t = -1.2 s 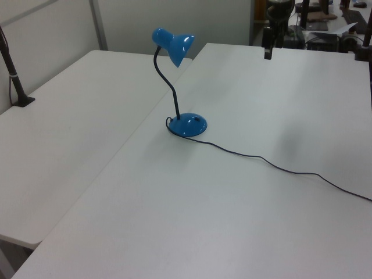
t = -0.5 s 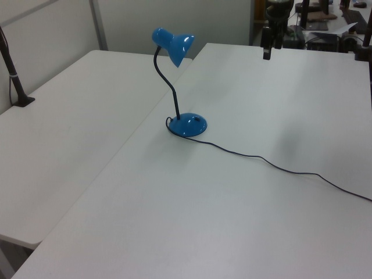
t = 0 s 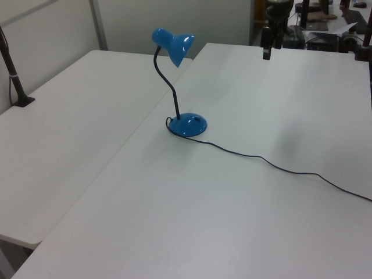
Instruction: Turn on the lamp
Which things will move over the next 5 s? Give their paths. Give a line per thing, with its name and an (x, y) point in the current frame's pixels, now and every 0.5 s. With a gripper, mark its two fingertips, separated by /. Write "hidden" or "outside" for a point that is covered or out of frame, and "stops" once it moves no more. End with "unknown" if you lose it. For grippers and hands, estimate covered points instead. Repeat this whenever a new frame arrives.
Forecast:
gripper: (277, 49)/(267, 59) (273, 52)/(263, 62) (254, 63)/(252, 66) (221, 84)/(221, 84) (206, 101)/(206, 101) (200, 110)/(200, 110) (196, 115)/(196, 115) (194, 117)/(194, 117) (194, 117)/(194, 118) (193, 118)/(193, 118) (190, 114)/(190, 114)

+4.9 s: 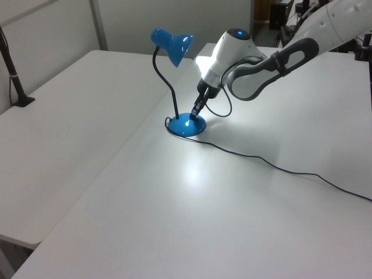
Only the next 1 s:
gripper: (192, 117)/(192, 118) (196, 98)/(196, 98) (239, 83)/(239, 84)

